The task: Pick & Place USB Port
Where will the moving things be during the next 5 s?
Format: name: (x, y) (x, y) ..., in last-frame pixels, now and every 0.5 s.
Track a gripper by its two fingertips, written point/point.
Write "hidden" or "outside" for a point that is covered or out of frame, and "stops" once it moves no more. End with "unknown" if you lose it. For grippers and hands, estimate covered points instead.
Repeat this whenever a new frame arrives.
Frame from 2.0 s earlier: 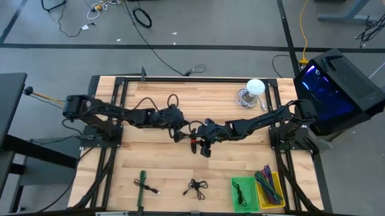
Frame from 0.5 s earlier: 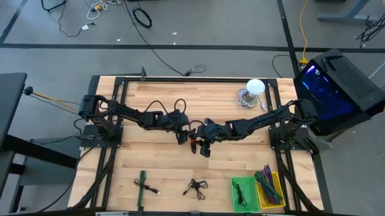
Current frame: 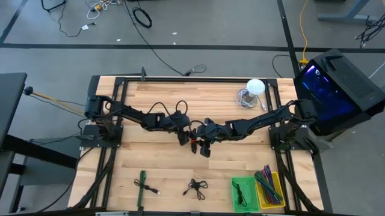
black cable bundle with red strap: (194, 141) (196, 142) (193, 137) (188, 131) (183, 125) (179, 121) (178, 122) (180, 122) (189, 130) (210, 152) (235, 172)
robot's left gripper: (192, 125)/(194, 133) (194, 128)/(197, 135) (196, 130)/(196, 130) (194, 126)/(194, 127) (189, 116)/(189, 116) (185, 110)/(185, 110) (186, 111)/(186, 111) (187, 112)/(187, 113) (183, 108)/(184, 112) (170, 103)/(172, 106) (169, 105)/(170, 108)
robot's right gripper: (193, 142)/(194, 137) (193, 142)/(194, 137) (193, 141)/(194, 136) (194, 139)/(195, 133) (189, 139)/(190, 133) (181, 129)/(182, 121) (179, 125)/(181, 115) (180, 120)/(180, 118) (183, 124)/(184, 123) (209, 150)/(209, 148) (234, 175)/(234, 173)

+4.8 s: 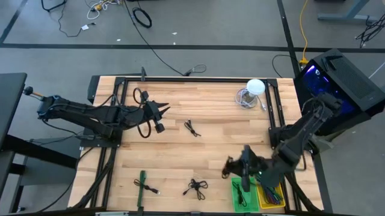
black cable bundle with red strap: (227, 168) (247, 179) (249, 196) (248, 198) (243, 194) stops
small thin black cable: (191, 128) (191, 128) (191, 128) (191, 128) (191, 128) (191, 128) (191, 128) (191, 128) (192, 125) (194, 121) (195, 118)
robot's left gripper: (169, 104)/(170, 107) (168, 105)/(170, 108) (168, 106)/(169, 108) (168, 106)/(169, 108) (168, 106)/(169, 108) (171, 109)/(172, 112) (188, 124)/(188, 127) (193, 127)/(191, 134) (190, 124)/(188, 130) (189, 126)/(189, 126) (189, 117)/(189, 117)
robot's right gripper: (224, 168)/(225, 166) (244, 178)/(244, 177) (247, 197)/(248, 195) (247, 202)/(249, 197) (243, 189)/(247, 182) (228, 155)/(232, 149) (221, 144)/(224, 137) (221, 143)/(224, 137) (220, 144)/(223, 137) (220, 144)/(223, 137) (218, 140)/(221, 134)

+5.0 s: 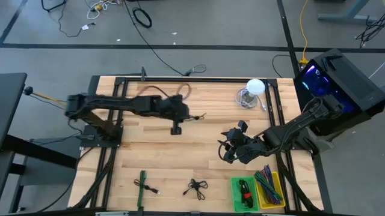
small thin black cable: (195, 118) (182, 112) (183, 119) (190, 124) (191, 121) (211, 144) (234, 178) (242, 197) (240, 195) (236, 190) (236, 190)
robot's left gripper: (189, 117)/(189, 117) (177, 114)/(177, 114) (180, 121)/(180, 122) (188, 126)/(188, 126) (188, 124)/(188, 128) (182, 116)/(184, 121) (173, 104)/(176, 109) (172, 103)/(175, 107) (172, 103)/(175, 107) (171, 103)/(175, 107) (163, 134)/(165, 139)
robot's right gripper: (218, 140)/(221, 134) (204, 129)/(208, 122) (190, 129)/(192, 121) (188, 124)/(190, 117) (190, 121)/(190, 120) (208, 145)/(208, 144) (234, 182)/(234, 181) (240, 197)/(240, 196) (242, 197)/(242, 196) (239, 193)/(242, 188) (227, 172)/(230, 166)

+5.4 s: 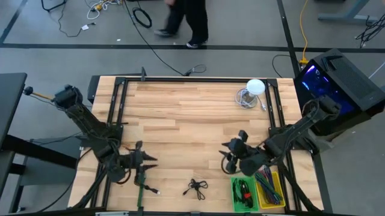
black USB cable with silver plug: (146, 187) (146, 187) hidden hidden hidden (173, 172) (185, 146) (196, 125) (200, 128) (207, 137) (229, 168)
robot's left gripper: (158, 160)/(158, 165) (149, 178)/(149, 181) (149, 186)/(148, 191) (146, 187)/(145, 192) (155, 188)/(154, 189) (185, 147)/(184, 149) (201, 125)/(201, 126) (199, 125)/(199, 126) (203, 127)/(203, 128) (200, 114)/(200, 123) (193, 104)/(195, 111)
robot's right gripper: (219, 151)/(222, 145) (217, 143)/(220, 136) (217, 142)/(220, 136) (217, 143)/(220, 137) (216, 143)/(219, 136) (217, 138)/(221, 132) (208, 132)/(211, 126) (196, 128)/(199, 121) (194, 126)/(195, 125) (203, 132)/(203, 132) (223, 170)/(223, 170)

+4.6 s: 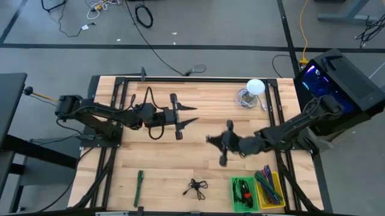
black USB cable with silver plug: (209, 139) (235, 175) (245, 193) (244, 194) (244, 196) (243, 197) (237, 198) (236, 199) (236, 193) (241, 190) (244, 191)
robot's left gripper: (198, 109)/(199, 118) (192, 104)/(194, 110) (191, 106)/(193, 112) (191, 109)/(193, 115) stops
robot's right gripper: (206, 139)/(206, 139) (229, 178)/(229, 178) (245, 200)/(245, 200) (244, 205)/(244, 205) (243, 203)/(243, 203) (244, 204)/(244, 203) (242, 203)/(243, 200) (243, 203)/(244, 199) (244, 199)/(244, 199) (246, 198)/(246, 198) (253, 200)/(253, 200)

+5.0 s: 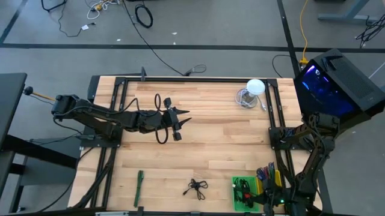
black USB cable with silver plug: (244, 191) (243, 195) (241, 199) stops
robot's left gripper: (190, 112)/(192, 118) (190, 112)/(192, 118) (190, 112)/(192, 118) (190, 112)/(192, 118) (190, 112)/(191, 118) (189, 112)/(191, 118) (189, 112)/(191, 118) (189, 112)/(190, 118) (188, 113)/(190, 119) (188, 113)/(189, 119) (186, 149)/(186, 155)
robot's right gripper: (253, 200)/(253, 200) (252, 207)/(253, 202) (250, 214)/(251, 208) (247, 213)/(248, 206) (237, 209)/(237, 202) (234, 208)/(234, 201) (235, 202)/(237, 196) (235, 199)/(237, 193) (235, 202)/(236, 195) (220, 194)/(221, 187) (211, 181)/(212, 174)

